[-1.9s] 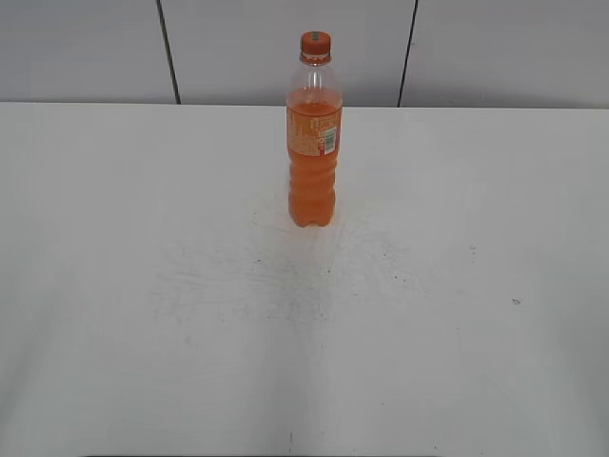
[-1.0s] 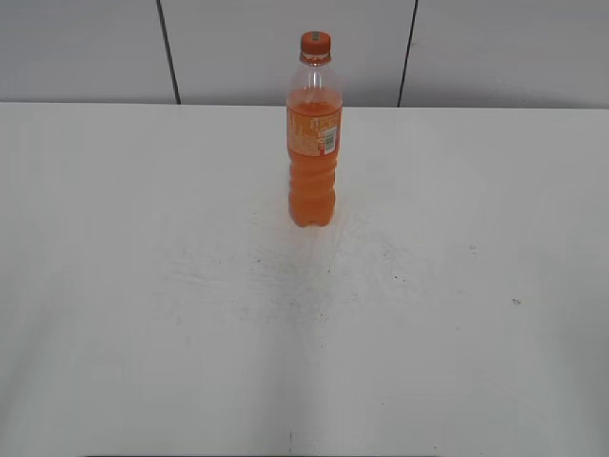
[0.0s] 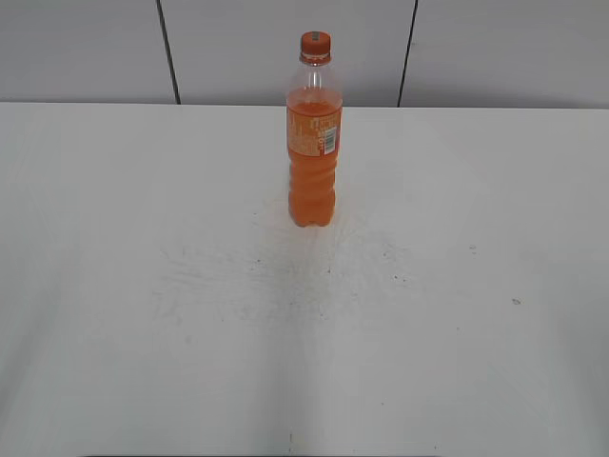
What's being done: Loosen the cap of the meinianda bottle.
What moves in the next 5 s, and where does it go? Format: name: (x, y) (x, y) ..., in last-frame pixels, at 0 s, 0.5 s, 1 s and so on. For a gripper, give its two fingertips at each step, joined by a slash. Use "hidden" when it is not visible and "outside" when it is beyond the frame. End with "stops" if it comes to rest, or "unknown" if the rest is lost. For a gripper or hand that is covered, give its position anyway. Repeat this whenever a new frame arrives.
orange soda bottle: (313, 139) (313, 139) (313, 139) (313, 139) (313, 139) (313, 139) (313, 139) (313, 143) (311, 154) (315, 167) (313, 201)
orange bottle cap: (315, 43) (315, 43) (315, 43) (315, 43) (315, 43) (315, 43) (315, 44) (316, 48) (315, 52) (321, 59) (319, 101)
robot's left gripper: outside outside (72, 56)/(125, 72) (182, 113)/(211, 141) (255, 120)/(270, 150) (319, 128)/(330, 157) (342, 134)/(353, 160) (341, 137)/(351, 155) (335, 148)/(343, 168) (347, 183)/(357, 212) (339, 202)/(351, 228)

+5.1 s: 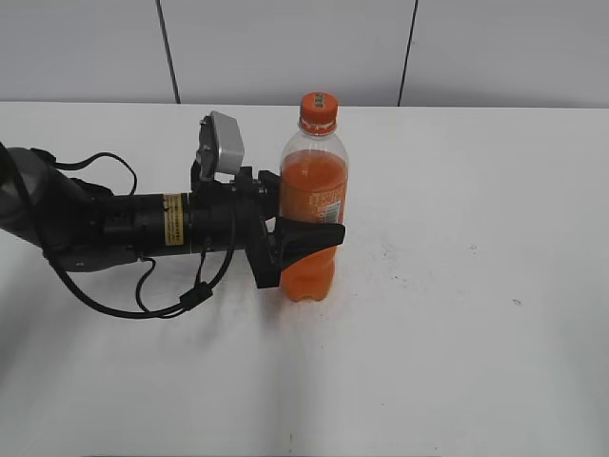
robot's right gripper: outside outside outside outside outside outside (593, 52)/outside (403, 60)/(454, 75) (318, 84)/(375, 96) (279, 97)/(335, 108) (290, 109)/(340, 117)

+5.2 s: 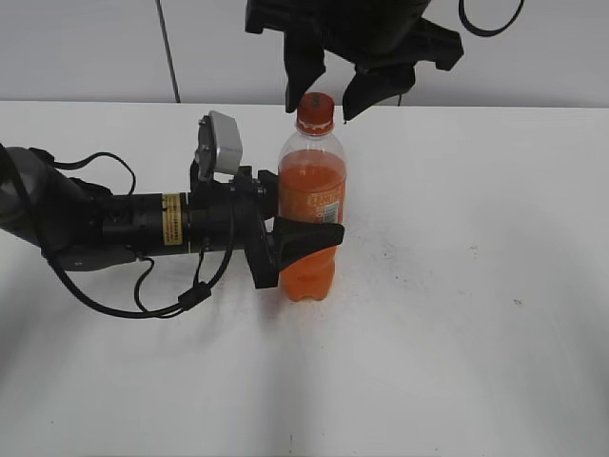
orange bottle cap: (316, 108) (316, 109) (313, 109) (308, 111) (351, 122) (428, 138) (505, 155) (525, 212) (544, 269) (542, 286) (539, 290)
robot's right gripper: (291, 106)/(336, 114) (297, 113)/(327, 118) (297, 117)/(319, 105) (297, 133)/(304, 110) (297, 120)/(302, 96) (353, 91)/(371, 73) (479, 164)/(502, 158) (545, 253)/(569, 253) (528, 283)/(551, 283) (525, 286)/(551, 285) (515, 287)/(552, 289)

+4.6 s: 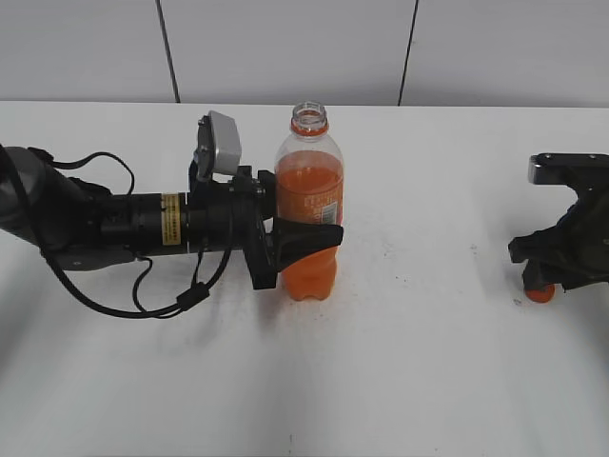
robot's left gripper: (337, 203)/(348, 229) (337, 203)/(348, 229) (336, 200)/(351, 238) (339, 127)/(356, 171) outside/(349, 17) outside/(97, 10) outside/(52, 157) outside outside stops
robot's right gripper: (524, 289)/(553, 288) (513, 277)/(551, 280) (520, 193)/(559, 196) (536, 139)/(577, 143) (569, 87)/outside (607, 51)/outside outside outside outside outside outside

